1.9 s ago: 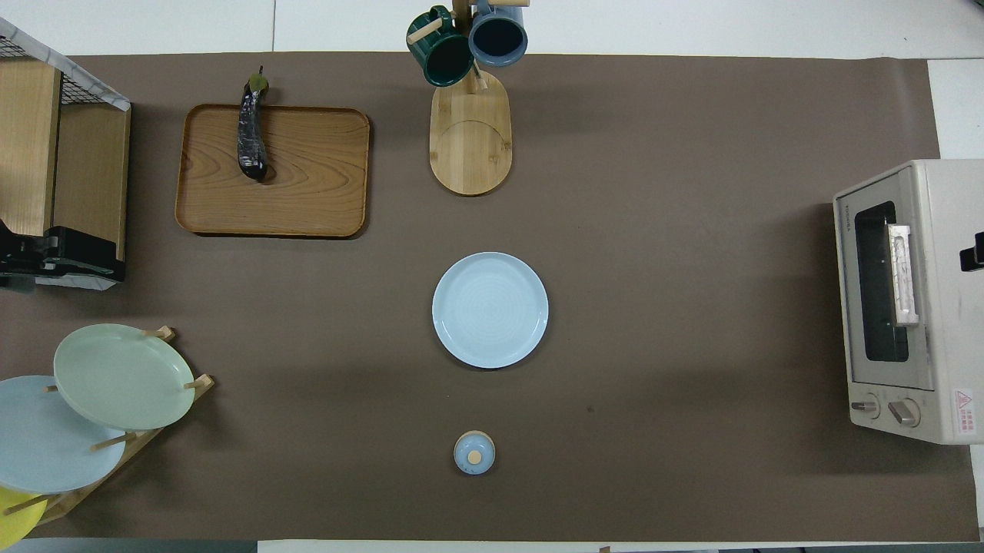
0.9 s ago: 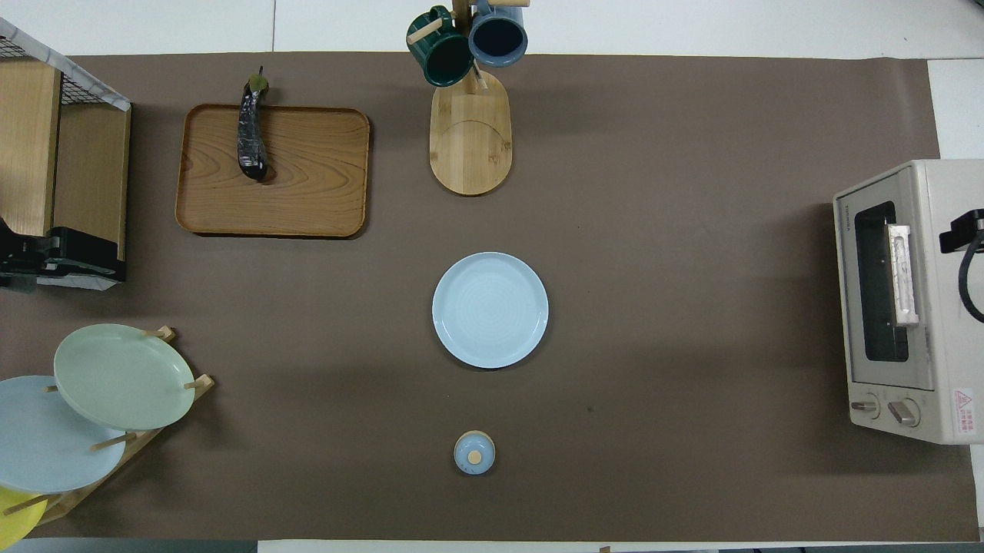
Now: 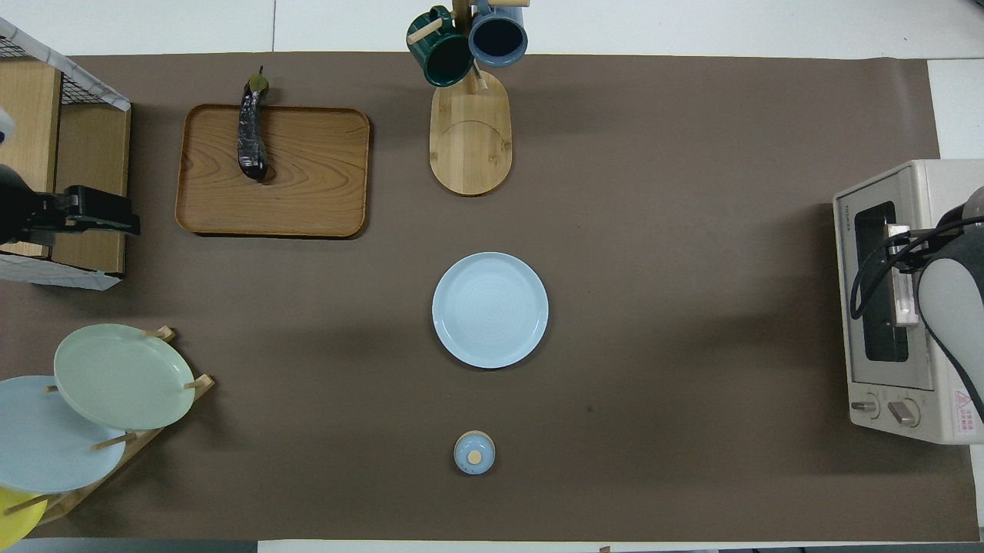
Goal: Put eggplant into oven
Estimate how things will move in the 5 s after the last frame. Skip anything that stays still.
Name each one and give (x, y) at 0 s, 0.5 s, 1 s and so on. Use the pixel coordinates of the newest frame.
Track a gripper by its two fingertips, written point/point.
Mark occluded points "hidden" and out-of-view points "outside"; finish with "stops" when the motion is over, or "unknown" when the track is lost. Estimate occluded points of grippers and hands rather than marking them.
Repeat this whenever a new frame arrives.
dark purple eggplant: (252, 131) (252, 131) (252, 131) (252, 131) (252, 131) (253, 129) (253, 123) (263, 141) (342, 239) (417, 283) (477, 301)
toaster oven door: (883, 280) (883, 280) (867, 280) (835, 283) (812, 285) (802, 287) stops
robot's left gripper: (129, 223)/(49, 233) (225, 179)/(162, 186) (251, 156)/(196, 162) (254, 142)/(201, 148) (267, 152)/(217, 158) (260, 155)/(236, 158) (262, 148)/(238, 151) (297, 205)/(268, 209) (363, 276)/(333, 280) (448, 327)/(421, 331) (495, 324)/(469, 328)
robot's right gripper: (907, 265)/(906, 265) (906, 272)/(905, 272) (891, 271)/(890, 271) (795, 261)/(794, 261) (768, 260)/(767, 260) (739, 265)/(738, 266) (707, 262)/(707, 262) (698, 256)/(697, 256) (761, 261)/(734, 262) (821, 267)/(789, 266) (828, 259)/(782, 260)

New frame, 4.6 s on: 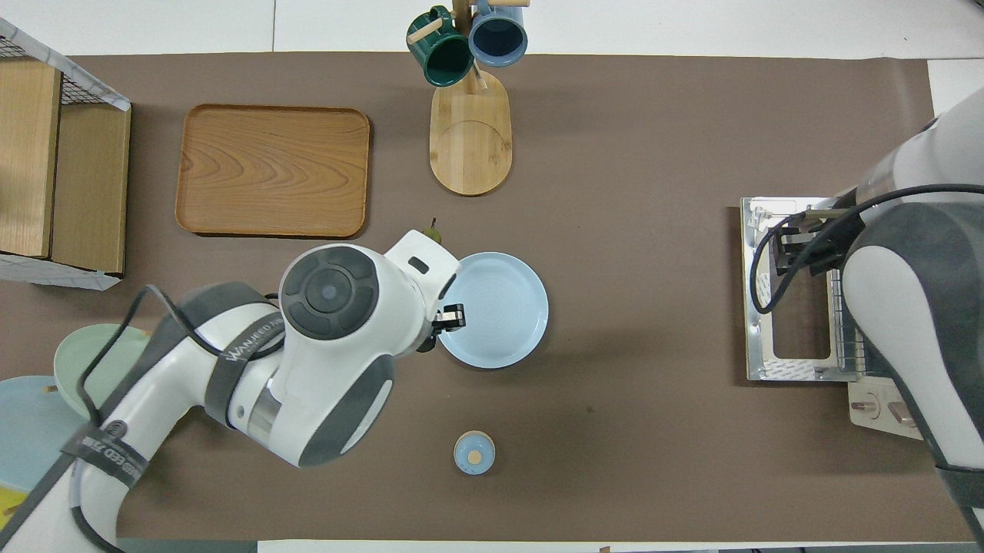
dark purple eggplant: (429, 289) (487, 303) (493, 307) (495, 309) (495, 309) (495, 309) (495, 309) (495, 309) (495, 309) (500, 310) (516, 314)
light blue plate: (490, 310) (490, 310) (490, 310) (490, 310) (490, 310) (490, 310) (490, 310) (490, 310) (490, 310) (496, 312) (512, 314)
robot's left gripper: (456, 329)/(428, 332) (499, 326)/(474, 330) (509, 331)/(474, 335) (482, 307)/(423, 319) (296, 231)/(229, 249) (206, 245)/(129, 254) (176, 285)/(92, 291) (161, 252)/(79, 262) (164, 259)/(83, 268) (177, 260)/(100, 271) (176, 269)/(97, 279)
robot's right gripper: (822, 264)/(790, 264) (829, 260)/(782, 260) (848, 250)/(774, 253) (819, 234)/(745, 239) (642, 234)/(571, 234) (473, 259)/(413, 260) (459, 285)/(404, 289) (450, 310)/(421, 313) (446, 321)/(421, 324) (436, 324)/(434, 325) (457, 323)/(456, 323)

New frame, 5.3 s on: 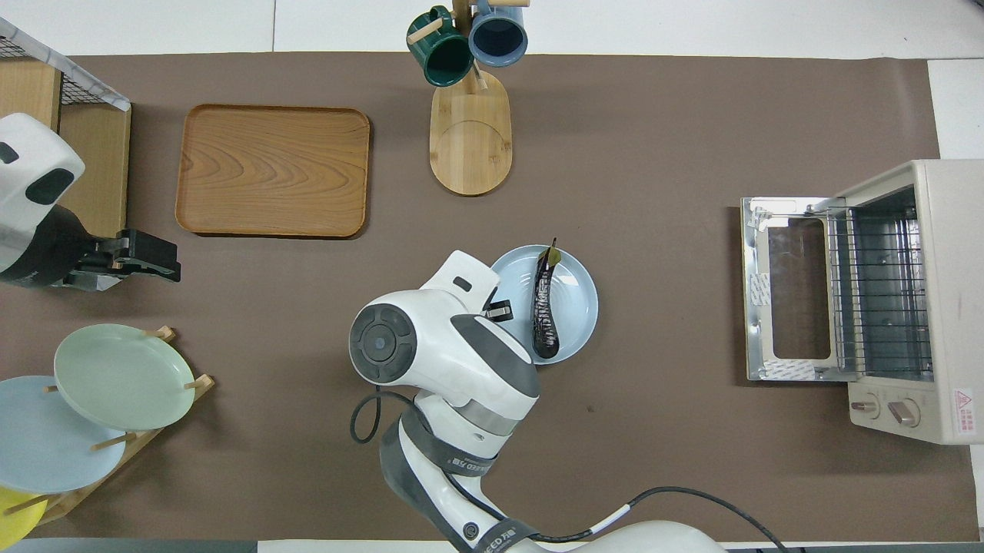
dark purple eggplant: (544, 304) (658, 276) hidden hidden hidden hidden hidden hidden hidden hidden hidden
light blue plate: (538, 304) (660, 276) hidden (900, 287) (891, 287) (885, 289) (887, 292) (887, 293) (887, 293) (887, 293) hidden
toaster oven door: (796, 289) (796, 289) (796, 289) (796, 289) (796, 289) (796, 289) (796, 289) (796, 289) (797, 288) (816, 285) (858, 281)
robot's left gripper: (169, 269)/(91, 278) (159, 269)/(79, 276) (154, 266)/(73, 274) stops
robot's right gripper: (492, 307)/(491, 307) (658, 290)/(657, 290) (826, 298)/(823, 298) (855, 299)/(853, 299) (831, 299)/(829, 299) (837, 286)/(794, 292) (733, 281)/(732, 281) (725, 291)/(724, 291) (737, 295)/(736, 295) (755, 289)/(754, 289) (868, 274)/(867, 274)

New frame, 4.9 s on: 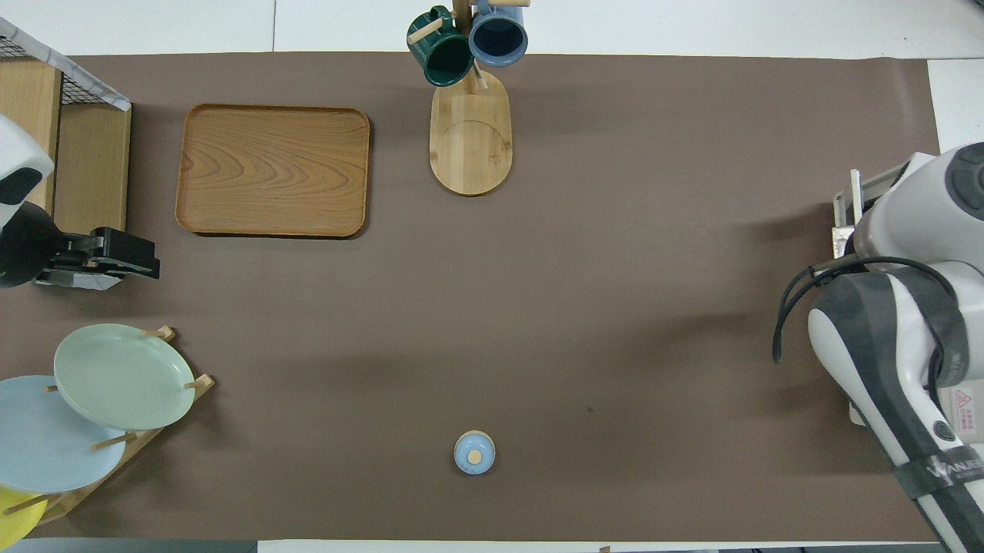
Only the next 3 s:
toaster oven door: (850, 281) (877, 280) stops
robot's right gripper: (843, 275)/(843, 275) (905, 281)/(898, 282) (979, 257)/(912, 268) (975, 258)/(893, 269) (969, 245)/(887, 255) (980, 241)/(897, 248) outside/(907, 244)

